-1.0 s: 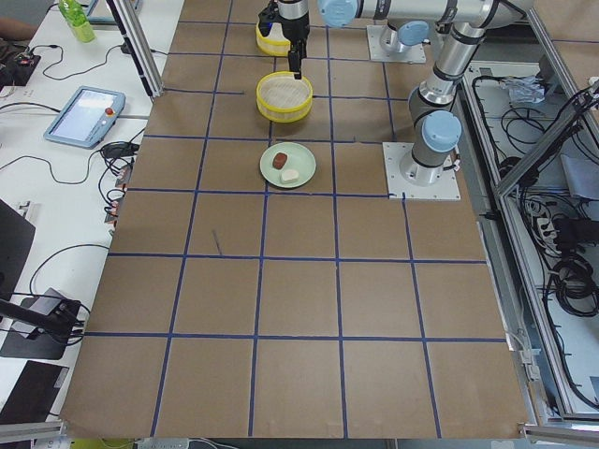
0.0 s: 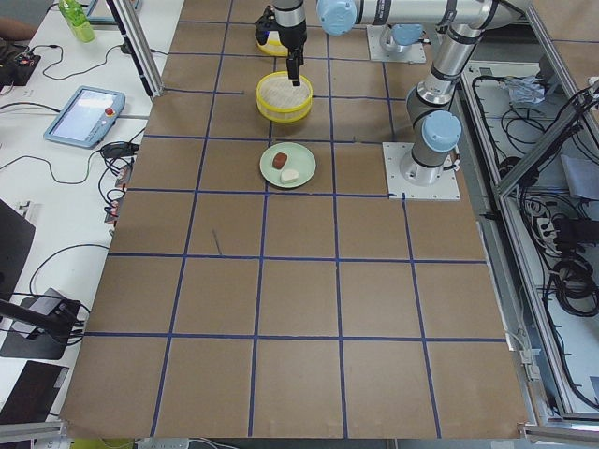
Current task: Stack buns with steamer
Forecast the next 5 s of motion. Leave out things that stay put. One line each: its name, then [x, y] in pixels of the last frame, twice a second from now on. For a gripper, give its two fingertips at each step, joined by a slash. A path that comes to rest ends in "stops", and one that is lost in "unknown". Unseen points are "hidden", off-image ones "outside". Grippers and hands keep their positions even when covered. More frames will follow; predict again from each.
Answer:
white bun: [289, 175] [289, 175] [289, 175] [289, 175] [289, 175] [287, 175] [286, 166] [286, 129] [285, 111] [284, 105] [282, 99]
yellow steamer tier: [281, 34] [281, 34] [281, 34] [281, 34] [281, 33] [280, 26] [279, 21] [279, 18] [278, 24] [277, 36] [276, 48]
left gripper: [296, 86]/[294, 78] [283, 128]/[280, 120] [277, 159]/[273, 152] [282, 170]/[277, 162] [285, 178]/[281, 171] [284, 176]/[281, 171] [284, 166]/[282, 161] [286, 129]/[285, 124] [282, 116]/[282, 111] [276, 120]/[276, 113] [269, 124]/[270, 116]
right gripper: outside outside outside outside [283, 20]/[282, 13] [280, 14]/[280, 9] [278, 8]/[278, 5] [278, 5]/[278, 2] [278, 10]/[278, 7] [278, 21]/[278, 18] [279, 32]/[279, 28]

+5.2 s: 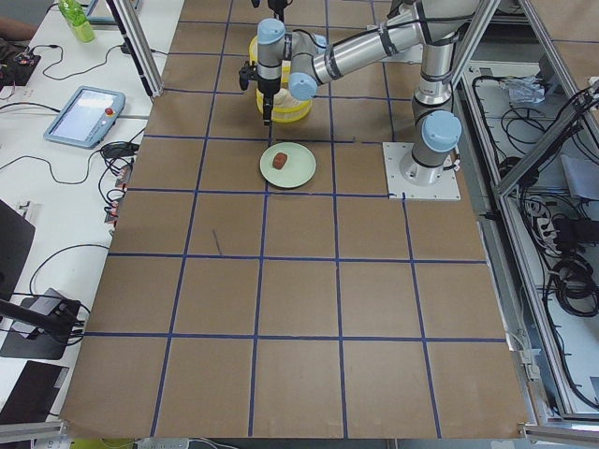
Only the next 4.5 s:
brown bun: [280, 161] [280, 161] [280, 161] [279, 156] [278, 148] [277, 122] [277, 84] [275, 72] [272, 71] [269, 69]
yellow steamer tier: [275, 53] [279, 64] [282, 74] [284, 79] stops
left gripper: [267, 125]/[268, 117] [271, 142]/[271, 133] [274, 159]/[275, 150] [276, 162]/[277, 153] [276, 152]/[277, 146] [277, 125]/[278, 120] [278, 87]/[279, 82] [279, 80]/[280, 73] [279, 86]/[280, 78] [280, 91]/[281, 82]
right gripper: [279, 37]/[279, 33] [282, 48]/[282, 44] [285, 60]/[285, 56] [286, 65]/[286, 60] [286, 65]/[286, 58] outside outside outside outside outside

